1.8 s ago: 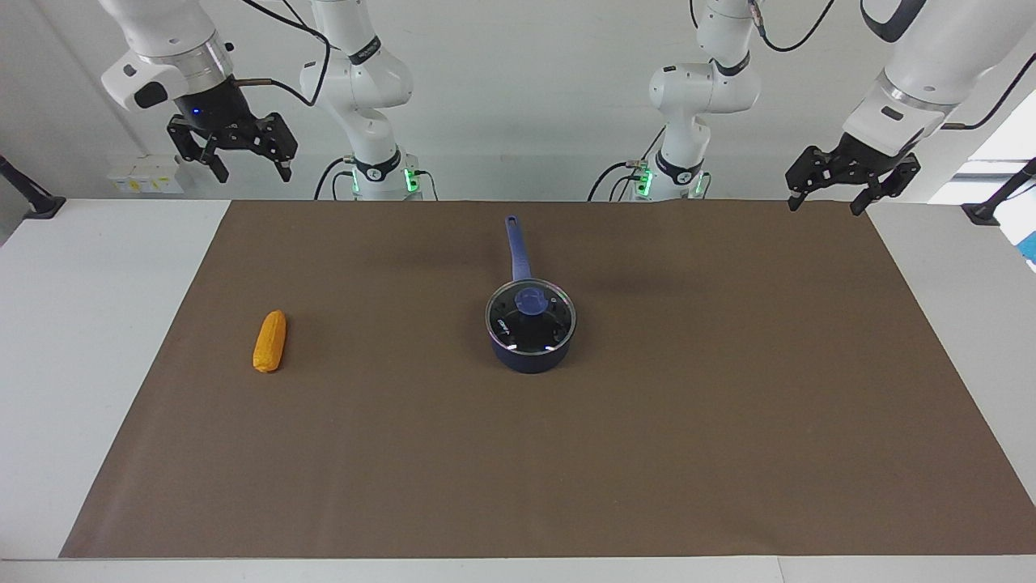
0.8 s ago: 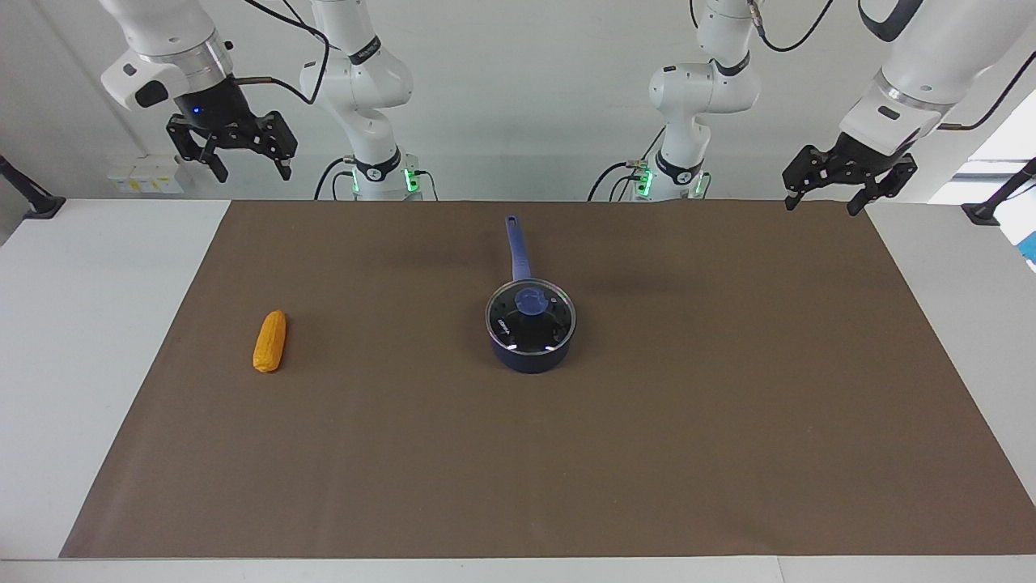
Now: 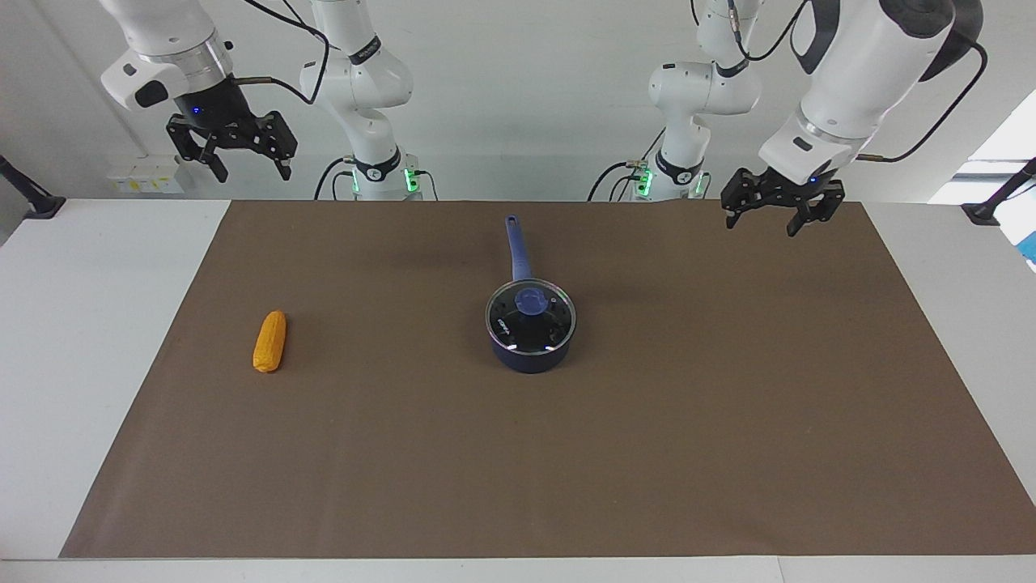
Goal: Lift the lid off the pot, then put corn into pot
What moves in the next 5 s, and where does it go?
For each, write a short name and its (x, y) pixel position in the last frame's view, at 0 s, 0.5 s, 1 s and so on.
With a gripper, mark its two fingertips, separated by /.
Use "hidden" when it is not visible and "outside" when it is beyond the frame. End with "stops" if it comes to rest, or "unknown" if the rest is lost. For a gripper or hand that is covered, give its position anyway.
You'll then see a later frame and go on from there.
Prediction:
yellow corn cob: (270, 340) (270, 340) (270, 340) (270, 340) (270, 340) (270, 341) (271, 342) (265, 332) (259, 313) (273, 270) (351, 266)
glass lid with blue knob: (531, 314) (531, 314) (531, 314) (531, 314) (531, 314) (531, 314) (530, 315) (549, 316) (584, 314) (658, 307) (721, 300)
robot's left gripper: (714, 229)/(769, 235) (638, 241)/(690, 246) (567, 255)/(615, 257) (532, 277)/(578, 277) (514, 296)/(560, 294) (503, 299)/(548, 295) (514, 301)/(541, 299) (524, 300)/(552, 297) (565, 292)/(595, 289) (645, 284)/(677, 283) (721, 276)/(754, 278)
robot's right gripper: (226, 177)/(284, 175) (224, 175)/(283, 173) (213, 188)/(273, 189) (233, 288)/(289, 287) (235, 357)/(284, 358) (245, 355)/(290, 357) (252, 353)/(294, 355) (265, 355)/(283, 356) (247, 331)/(267, 331) (262, 284)/(285, 284) (346, 278)/(369, 277)

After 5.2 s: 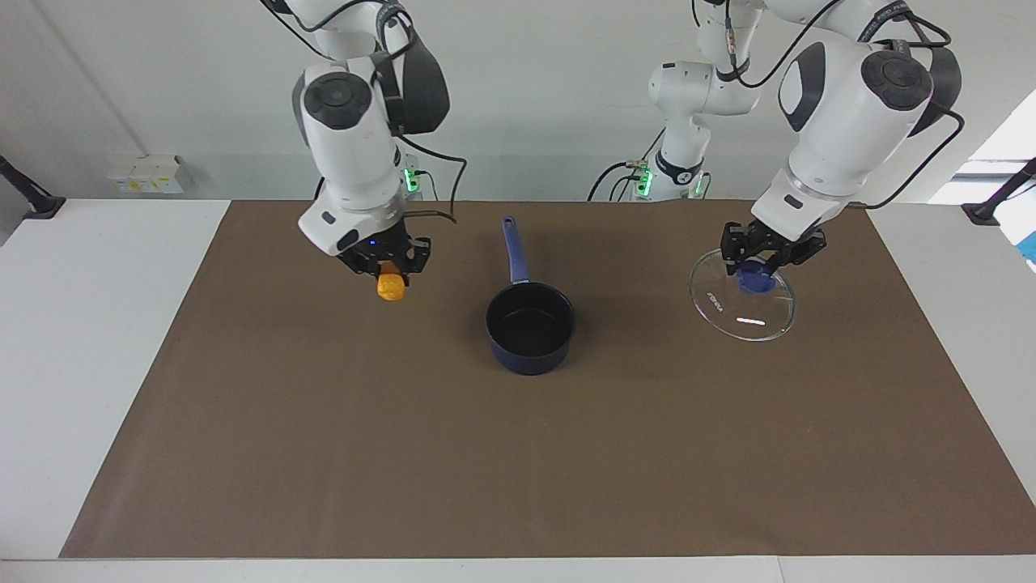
yellow corn cob: (390, 269) (458, 275) (501, 297) (532, 318) (531, 322) (529, 328) stops
glass lid with blue knob: (745, 295) (764, 290) (777, 302) (767, 324) (759, 331) stops
robot's left gripper: (736, 269)/(768, 271) (764, 270)/(794, 273) (764, 294)/(792, 297) (753, 312)/(779, 314) (752, 311)/(794, 315) (756, 301)/(804, 303) (756, 272)/(809, 276) (774, 237)/(831, 243) (778, 232)/(836, 240) stops
robot's right gripper: (391, 284)/(413, 284) (467, 297)/(488, 297) (517, 322)/(537, 321) (518, 330)/(537, 330) (518, 336)/(536, 334) (517, 336)/(535, 334) (512, 337)/(537, 334) (500, 330)/(547, 325) (411, 308)/(464, 311) (319, 263)/(375, 268) (271, 210)/(329, 215)

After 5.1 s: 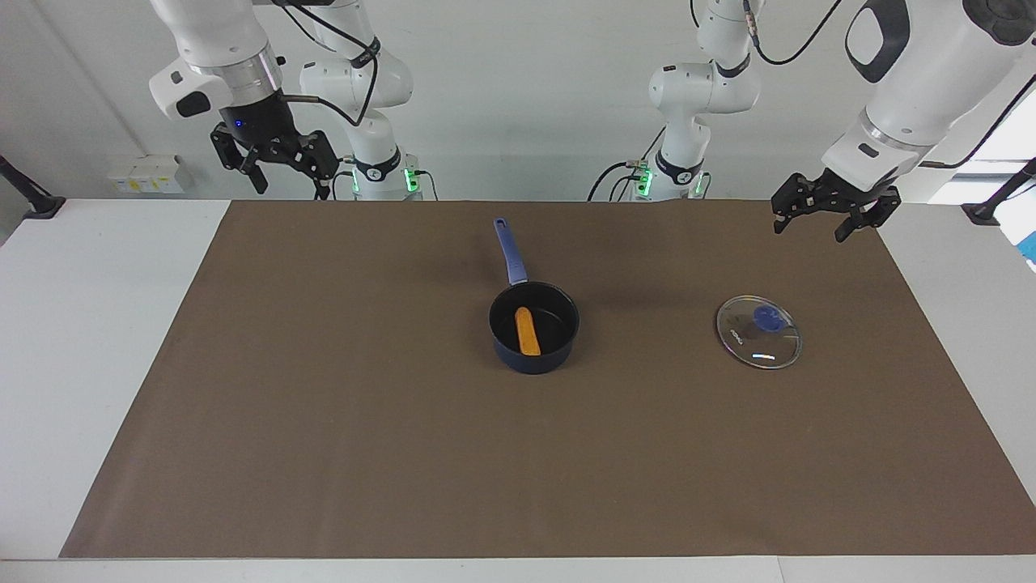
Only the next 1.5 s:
robot's right gripper: (266, 195)/(324, 202) (240, 177)/(299, 182) (224, 170)/(284, 173) (223, 170)/(283, 172)

